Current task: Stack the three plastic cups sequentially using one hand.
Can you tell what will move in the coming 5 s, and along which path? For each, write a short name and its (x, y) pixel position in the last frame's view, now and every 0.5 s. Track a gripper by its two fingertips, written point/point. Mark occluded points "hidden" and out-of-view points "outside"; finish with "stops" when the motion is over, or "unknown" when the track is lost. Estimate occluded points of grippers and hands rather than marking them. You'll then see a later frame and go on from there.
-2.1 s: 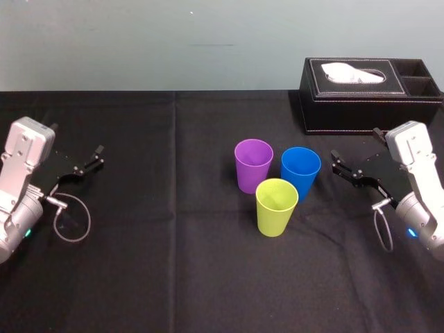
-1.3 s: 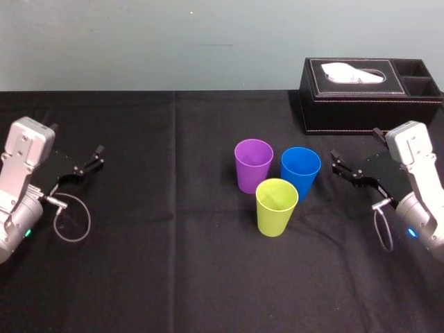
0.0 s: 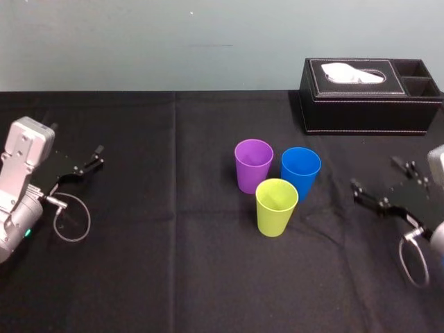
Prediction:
lime green plastic cup: (276, 207) (276, 207) (276, 207) (276, 207) (276, 207) (276, 207) (276, 207) (276, 207) (276, 207) (276, 203) (273, 184)
robot's right gripper: (352, 181)/(390, 162) (331, 240)/(362, 215) (297, 257)/(327, 227) (279, 247)/(311, 218) (265, 236)/(298, 210) (263, 225)/(298, 202) (258, 220)/(293, 198) (253, 213)/(289, 192) (253, 212)/(289, 191) (257, 208)/(284, 193) (256, 189)/(282, 174)

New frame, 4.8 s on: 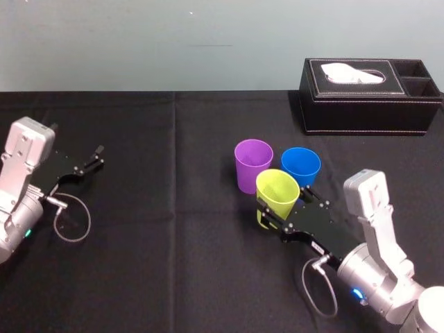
lime green plastic cup: (276, 198) (268, 162) (255, 123) (254, 125) (254, 130) (253, 136) (253, 143) (253, 151) (253, 161) stops
robot's right gripper: (258, 200)/(284, 185) (249, 162)/(276, 147) (236, 121)/(264, 109) (236, 123)/(264, 111) (237, 129)/(265, 117) (237, 134)/(264, 122) (237, 142)/(263, 130) (236, 148)/(263, 136) (232, 150)/(268, 134) (243, 132)/(281, 115) (300, 162)/(336, 145)

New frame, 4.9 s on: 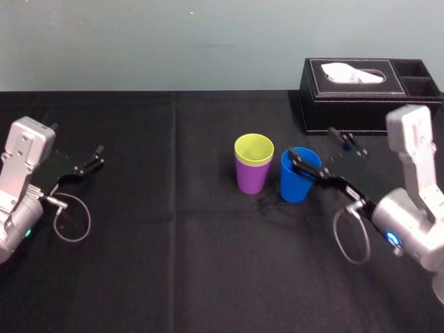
blue plastic cup: (299, 174) (299, 174) (299, 174) (299, 174) (298, 173) (298, 173) (298, 173) (295, 170) (298, 144) (277, 124) (264, 123)
robot's right gripper: (289, 150)/(326, 134) (312, 197)/(346, 175) (295, 202)/(328, 181) (286, 192)/(320, 174) (279, 180)/(314, 163) (274, 173)/(310, 157) (275, 173)/(310, 157) (278, 170)/(306, 157) (285, 140)/(312, 129) (263, 117)/(289, 105) (241, 118)/(266, 105)

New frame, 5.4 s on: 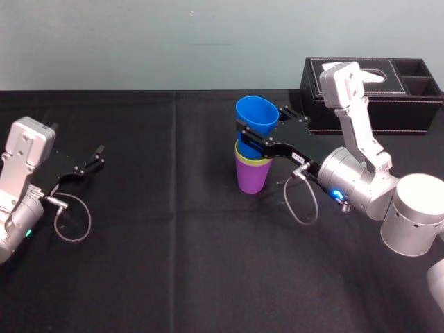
blue plastic cup: (256, 126) (255, 133) (255, 138) (255, 143) (254, 156) stops
robot's right gripper: (238, 122)/(263, 109) (238, 129)/(263, 116) (239, 138)/(263, 125) (238, 141)/(262, 127) (234, 143)/(268, 125) (275, 123)/(312, 109) (304, 143)/(344, 133) stops

